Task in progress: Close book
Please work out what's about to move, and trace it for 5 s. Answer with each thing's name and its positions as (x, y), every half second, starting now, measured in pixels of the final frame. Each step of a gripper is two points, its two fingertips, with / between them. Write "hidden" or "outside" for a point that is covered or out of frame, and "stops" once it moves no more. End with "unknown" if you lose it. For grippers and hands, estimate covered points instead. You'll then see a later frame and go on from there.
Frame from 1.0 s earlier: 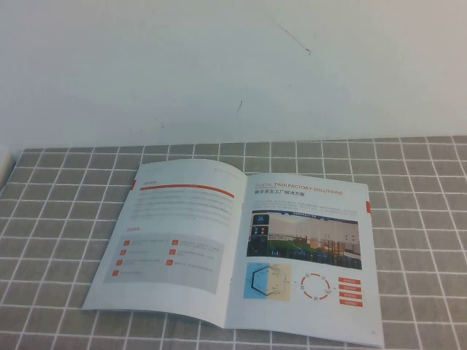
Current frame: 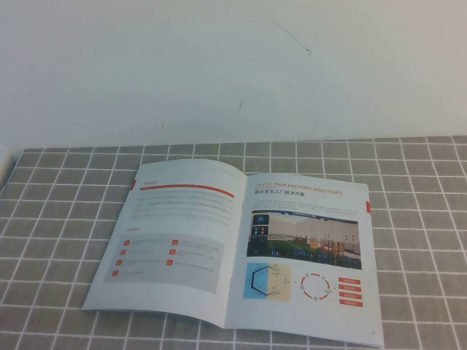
white printed booklet: (236, 248) (236, 248) (236, 248) (236, 248) (236, 248) (236, 248) (236, 248) (234, 247) (233, 247) (244, 246) (267, 247)
left gripper: outside outside outside outside (93, 224)/(92, 240) (102, 218)/(100, 231) (111, 214)/(110, 224) (124, 221)/(122, 231) (130, 223)/(128, 234) (141, 223)/(139, 234) (158, 221)/(158, 238)

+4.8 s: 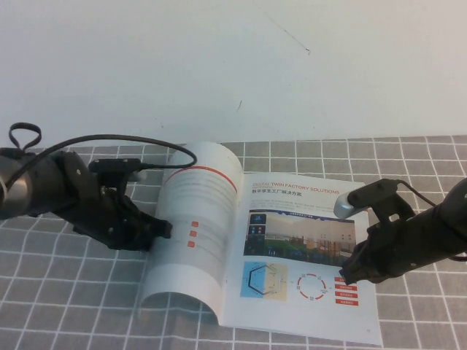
white printed booklet: (260, 245) (276, 249) (292, 253) (305, 256) stops
left gripper: (171, 226)/(169, 236) (138, 215)/(141, 240) (105, 203)/(113, 244) (64, 205)/(76, 270) (36, 259)/(48, 336) (41, 288)/(51, 349) (21, 295)/(29, 349) outside outside outside outside

